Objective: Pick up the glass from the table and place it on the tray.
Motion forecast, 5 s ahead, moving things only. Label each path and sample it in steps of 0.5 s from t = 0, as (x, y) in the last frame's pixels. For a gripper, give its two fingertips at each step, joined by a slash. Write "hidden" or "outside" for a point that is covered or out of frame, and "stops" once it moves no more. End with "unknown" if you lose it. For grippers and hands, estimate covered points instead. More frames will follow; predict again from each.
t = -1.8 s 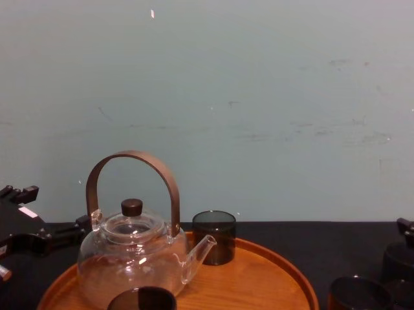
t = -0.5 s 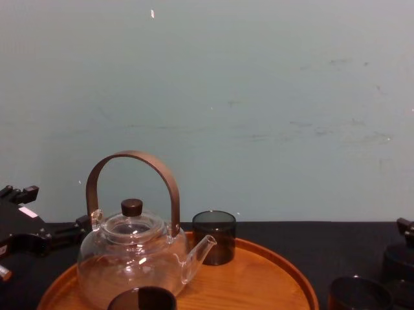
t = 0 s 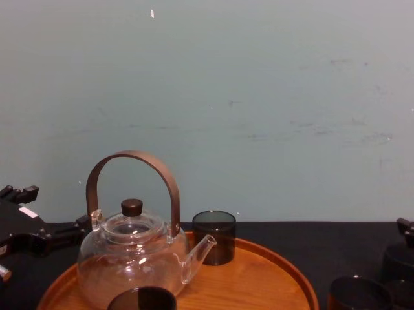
right gripper: (400, 225)/(413, 203) (400, 228)/(413, 207) (406, 248)/(413, 225) (399, 281)/(413, 252) (390, 301)/(413, 269) (381, 308)/(413, 277) (369, 309)/(409, 282) (358, 309)/(398, 286) (348, 309)/(385, 288) (339, 309)/(375, 291) (336, 309)/(372, 292)

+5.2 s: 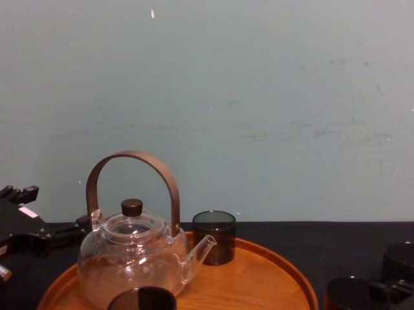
smoky glass cup: (356, 302) (356, 302) (356, 296) (318, 283) (269, 282) (239, 291) (231, 299) (228, 304) stops
right gripper: (334, 309)/(371, 293) (334, 309)/(371, 293) (335, 309)/(372, 283) (296, 297)/(332, 264) (245, 298)/(283, 261) (214, 309)/(255, 270) (206, 309)/(247, 282) (203, 309)/(244, 292) (204, 309)/(245, 290) (209, 309)/(251, 290) (242, 309)/(281, 291)

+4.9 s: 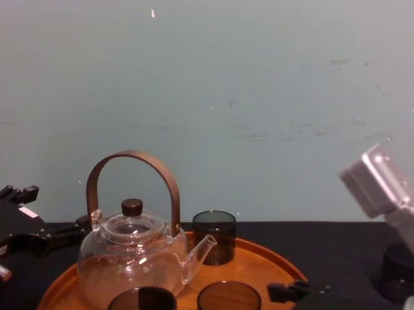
smoky glass cup: (404, 274) (404, 274) (404, 274) (404, 274) (404, 274) (404, 274) (404, 274) (404, 274) (402, 274) (396, 272) (395, 271)
right gripper: (230, 309)/(270, 293) (289, 309)/(324, 283) (343, 309)/(382, 278) (380, 303)/(405, 268) (406, 298)/(413, 263) outside outside outside (396, 275)/(413, 245) (383, 274)/(413, 244) (373, 270)/(411, 245)

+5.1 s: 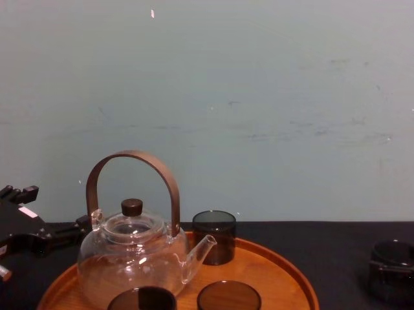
smoky glass cup: (395, 271) (395, 271) (396, 271) (396, 271) (396, 271) (396, 271) (396, 271) (396, 271) (395, 271) (381, 265) (349, 250)
right gripper: (371, 269)/(410, 245) (371, 268)/(409, 248) (373, 267)/(409, 251) (373, 267)/(409, 251) (373, 267)/(409, 251) (373, 267)/(409, 251) (373, 267)/(409, 251) (373, 267)/(409, 251) (372, 267)/(409, 251) (357, 262)/(393, 245) (324, 249)/(359, 228)

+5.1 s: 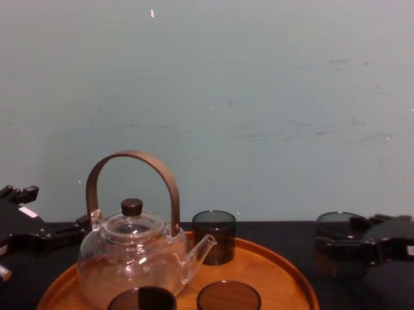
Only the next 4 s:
smoky glass cup: (342, 246) (310, 247) (279, 247) (271, 259) (268, 265) (270, 266) (273, 267) stops
right gripper: (317, 246)/(352, 225) (286, 247)/(320, 225) (255, 247)/(288, 226) (245, 260)/(280, 237) (243, 266)/(278, 242) (258, 266)/(294, 243) (273, 267)/(310, 243) outside outside

